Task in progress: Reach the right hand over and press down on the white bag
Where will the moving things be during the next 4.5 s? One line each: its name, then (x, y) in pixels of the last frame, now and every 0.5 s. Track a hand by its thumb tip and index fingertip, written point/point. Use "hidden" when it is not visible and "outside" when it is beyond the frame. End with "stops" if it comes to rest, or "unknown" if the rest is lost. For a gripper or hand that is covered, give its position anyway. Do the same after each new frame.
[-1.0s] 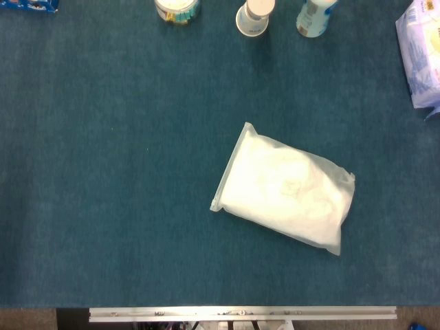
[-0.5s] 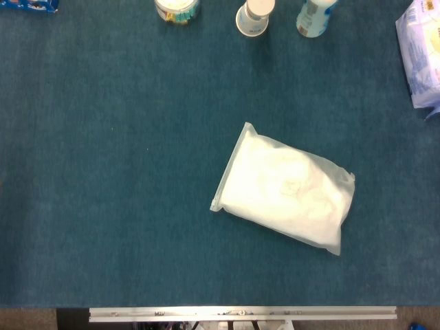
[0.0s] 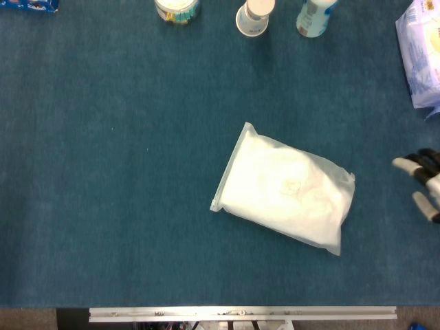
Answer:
right robot hand: (415, 195)/(394, 162) (353, 192)/(327, 177) (338, 203)/(310, 192) (333, 203)/(303, 191) (335, 203)/(306, 192) (339, 199)/(308, 183) (339, 202)/(311, 189) (377, 192)/(342, 171) (429, 200)/(419, 171) outside

